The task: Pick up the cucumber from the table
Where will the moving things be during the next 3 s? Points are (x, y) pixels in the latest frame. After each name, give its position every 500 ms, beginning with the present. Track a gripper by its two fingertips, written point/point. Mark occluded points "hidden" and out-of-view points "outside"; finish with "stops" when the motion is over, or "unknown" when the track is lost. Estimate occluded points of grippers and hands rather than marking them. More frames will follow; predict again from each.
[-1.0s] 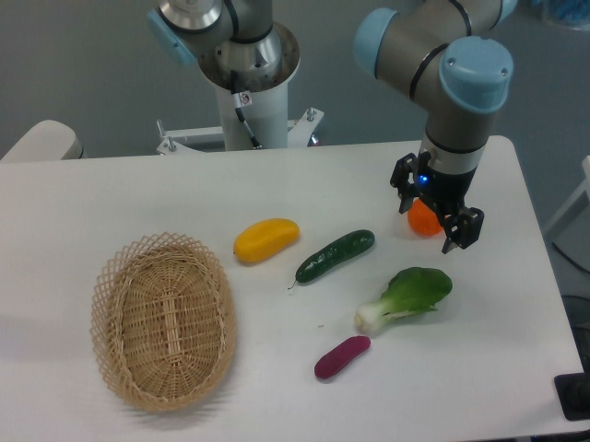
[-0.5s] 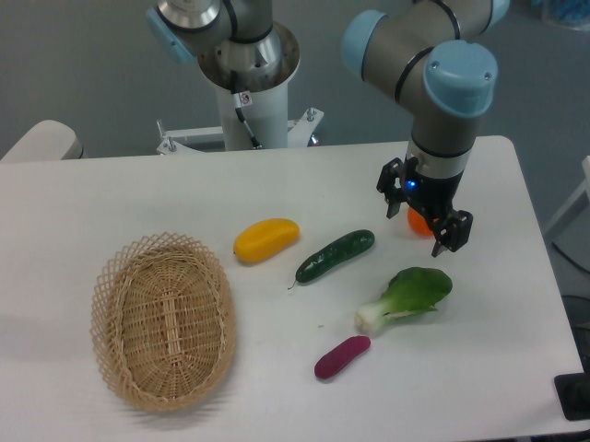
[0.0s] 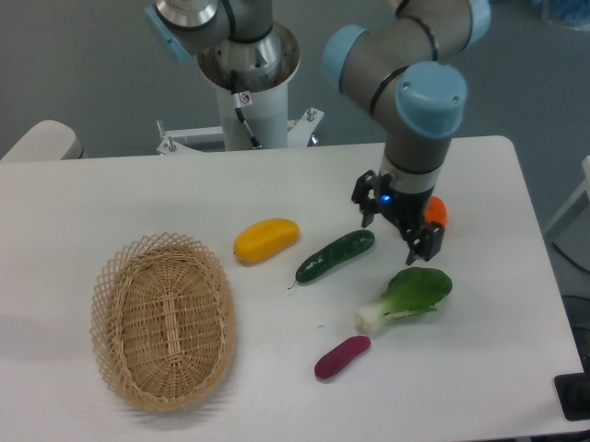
dark green cucumber: (335, 255) (335, 255) (335, 255) (335, 255) (339, 258) (346, 261) (350, 263)
gripper: (411, 258)/(370, 224) (375, 276)/(336, 245) (369, 265)/(336, 234) (362, 263)/(330, 232) (357, 263)/(330, 237) (356, 260)/(347, 252) (362, 260)/(352, 251)

